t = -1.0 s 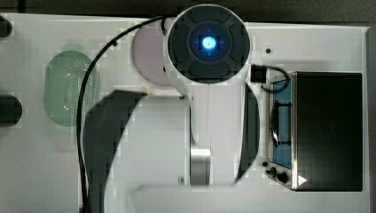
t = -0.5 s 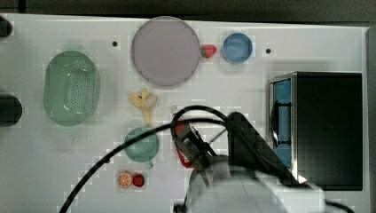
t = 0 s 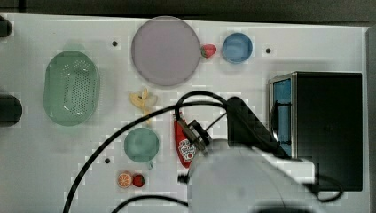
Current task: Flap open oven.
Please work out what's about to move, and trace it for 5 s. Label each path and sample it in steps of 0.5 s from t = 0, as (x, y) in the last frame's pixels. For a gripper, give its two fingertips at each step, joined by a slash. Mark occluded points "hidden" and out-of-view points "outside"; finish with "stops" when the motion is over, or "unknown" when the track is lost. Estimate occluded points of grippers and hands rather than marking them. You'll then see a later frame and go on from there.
blue oven door with black handle: (281, 122) (281, 122) (281, 122) (281, 122) (281, 122) (281, 122) (281, 122) (281, 122) (281, 122) (266, 123) (251, 122)
gripper: (216, 156)/(205, 141) (215, 155)/(204, 146) (246, 152)/(235, 147) (283, 138)/(272, 134) (296, 133)/(286, 130) (293, 131)/(283, 128) (291, 130)/(282, 128) (292, 130)/(283, 129) (279, 127)/(269, 126) (259, 122)/(250, 121) (233, 124)/(227, 124)

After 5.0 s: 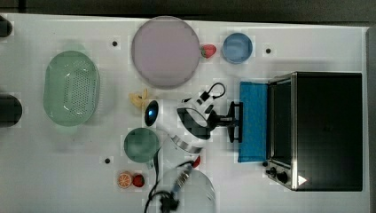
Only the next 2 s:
gripper: (235, 123)/(228, 124) (228, 126)/(222, 127) (227, 124)/(221, 123) (200, 108)/(194, 101) (202, 104)/(195, 95)

